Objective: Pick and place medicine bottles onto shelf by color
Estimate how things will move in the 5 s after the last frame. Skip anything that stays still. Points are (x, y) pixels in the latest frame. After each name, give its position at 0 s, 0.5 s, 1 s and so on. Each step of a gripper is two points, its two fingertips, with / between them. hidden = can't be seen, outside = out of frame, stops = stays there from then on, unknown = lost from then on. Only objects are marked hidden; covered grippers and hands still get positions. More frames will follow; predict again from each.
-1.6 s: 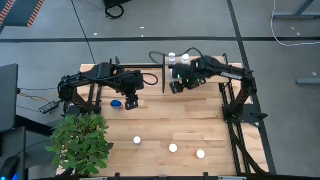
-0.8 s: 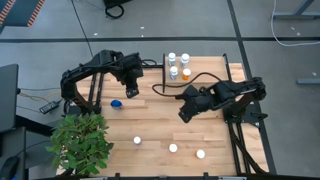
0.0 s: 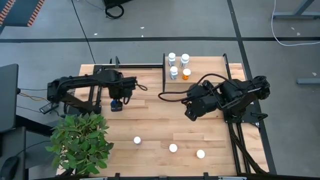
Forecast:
blue-lidded jar: (117, 105) hidden hidden hidden hidden hidden (165, 109) (175, 106) (176, 107) (177, 108) (179, 107)
robot's left gripper: (118, 97)/(119, 106) (113, 99)/(113, 108) (114, 100)/(113, 109) (118, 102)/(118, 108) (128, 98)/(129, 104) (145, 100)/(146, 106) (162, 104)/(163, 110) (172, 101)/(174, 108) (174, 101)/(176, 108) (175, 104)/(176, 112) (177, 103)/(177, 110)
robot's right gripper: (185, 104)/(191, 95) (183, 97)/(190, 89) (183, 96)/(190, 89) (183, 93)/(190, 86) (183, 95)/(190, 87) (191, 88)/(198, 81) (196, 93)/(201, 84) (190, 103)/(193, 93) (181, 111)/(183, 99) (179, 110)/(182, 98) (180, 116)/(181, 104)

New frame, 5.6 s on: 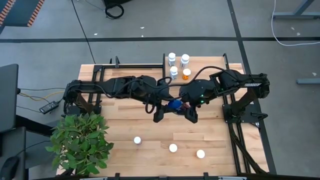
blue-lidded jar: (178, 107) (178, 107) (180, 103) (190, 75) (203, 69) (205, 69) (202, 64) (198, 60) stops
robot's left gripper: (177, 102)/(177, 111) (177, 103)/(177, 111) (171, 97)/(172, 107) (158, 80)/(159, 89) (156, 74)/(157, 83) (152, 77)/(153, 85) (149, 78)/(150, 86) stops
robot's right gripper: (178, 114)/(179, 104) (176, 112)/(177, 104) (179, 109)/(180, 102) (186, 80)/(191, 73) (199, 72)/(205, 68) (201, 70)/(207, 69) (198, 65)/(204, 64) (193, 61)/(199, 60) (196, 60)/(202, 59) stops

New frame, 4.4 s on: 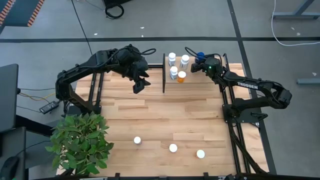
robot's left gripper: (148, 77)/(150, 84) (148, 77)/(150, 84) (148, 77)/(150, 84) (148, 77)/(150, 84) (148, 77)/(150, 84) (148, 77)/(150, 84) (149, 80)/(151, 87) (151, 79)/(153, 86) (152, 82)/(154, 89) stops
robot's right gripper: (196, 60)/(202, 59) (196, 61)/(202, 60) (197, 61)/(203, 59) (197, 60)/(203, 59) (196, 60)/(203, 58) (197, 61)/(204, 59) (195, 60)/(202, 59) (202, 60)/(209, 58) (197, 70)/(204, 68) (197, 67)/(204, 65) (194, 68)/(200, 67)

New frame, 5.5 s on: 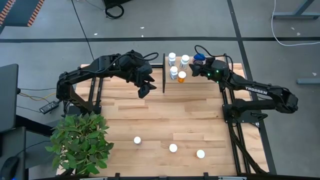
robot's left gripper: (154, 81)/(156, 88) (155, 81)/(157, 87) (155, 80)/(156, 87) (155, 80)/(156, 87) (155, 80)/(156, 87) (155, 80)/(156, 87) (155, 81)/(156, 88) (155, 81)/(156, 88) (155, 81)/(156, 87) (151, 75)/(152, 82) (150, 74)/(151, 81)
robot's right gripper: (189, 64)/(194, 64) (187, 64)/(191, 65) (183, 65)/(189, 64) (181, 67)/(187, 65) (181, 62)/(188, 61) (182, 60)/(189, 59) (183, 67)/(189, 65) (182, 87)/(187, 83) (174, 91)/(181, 87) (174, 84)/(181, 80) (177, 79)/(185, 76)

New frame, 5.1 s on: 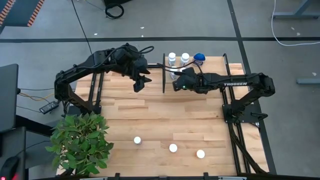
robot's right gripper: (179, 79)/(186, 77) (174, 82)/(182, 79) (174, 75)/(182, 73) (171, 74)/(178, 72) (173, 78)/(180, 75) (171, 74)/(178, 71) (169, 75)/(176, 72) (183, 68)/(190, 66) (182, 74)/(191, 69) (183, 69)/(193, 65) (179, 73)/(189, 69)

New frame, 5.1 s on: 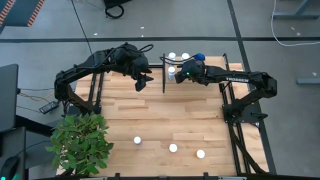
robot's right gripper: (179, 73)/(188, 69) (179, 71)/(188, 67) (180, 72)/(187, 69) (181, 74)/(187, 71) (183, 75)/(190, 72) (185, 72)/(191, 70) (183, 73)/(190, 70) (183, 74)/(189, 72) (184, 76)/(191, 73) (184, 77)/(190, 75) (191, 92)/(197, 90)

